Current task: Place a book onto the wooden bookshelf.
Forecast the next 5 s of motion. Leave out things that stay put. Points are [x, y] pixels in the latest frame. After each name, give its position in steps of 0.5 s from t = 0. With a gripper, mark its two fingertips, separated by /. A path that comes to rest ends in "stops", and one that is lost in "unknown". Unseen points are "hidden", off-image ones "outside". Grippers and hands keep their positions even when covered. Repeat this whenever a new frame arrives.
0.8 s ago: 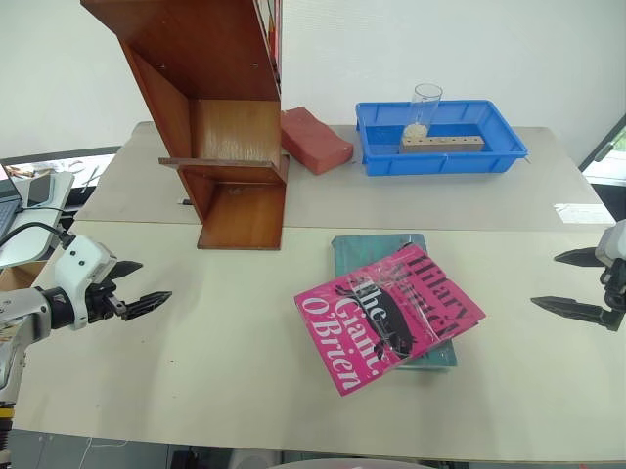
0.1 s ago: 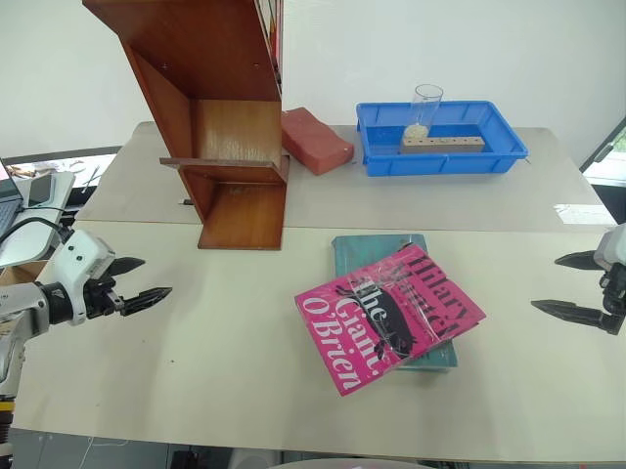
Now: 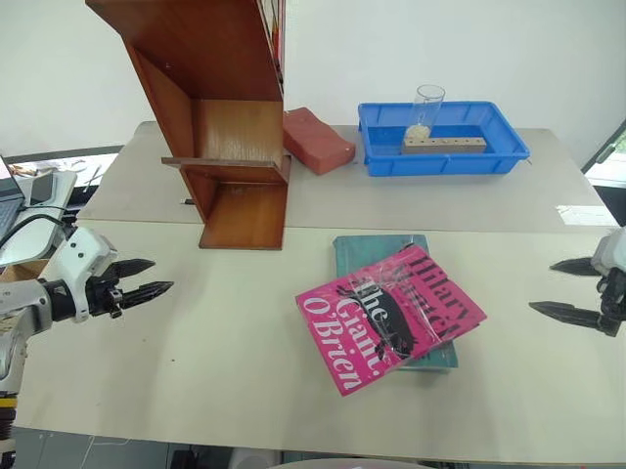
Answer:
pink hardcover book: [384, 312] [384, 312] [383, 318] [388, 321] [391, 321] [391, 321] [363, 321] [349, 301] [373, 191] [356, 119] [289, 137]
left gripper: [155, 263]/[174, 282] [264, 281]/[270, 289] [307, 314]/[308, 318] [321, 335]/[320, 339] [306, 318]/[303, 320] [339, 324]/[333, 327] [356, 315]/[350, 320] [334, 299]/[331, 307] [337, 184]/[333, 194] [315, 102]/[309, 113] [268, 115]/[262, 133]
right gripper: [550, 268]/[528, 304] [494, 317]/[487, 329] [461, 311]/[461, 314] [449, 280]/[449, 283] [463, 278]/[463, 281] [448, 291]/[448, 295] [412, 296]/[412, 299] [430, 292]/[430, 295] [443, 263]/[442, 266] [451, 213]/[450, 216] [447, 185]/[446, 189]

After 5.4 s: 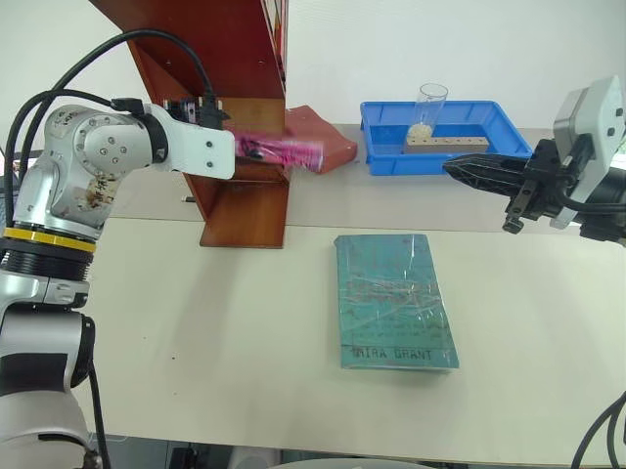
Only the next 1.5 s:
left gripper: [231, 126]/[225, 149] [189, 155]/[196, 194] [145, 201]/[167, 242] [126, 231]/[155, 269]
right gripper: [443, 163]/[443, 167] [455, 174]/[449, 195] [470, 187]/[456, 230] [474, 194]/[460, 245]

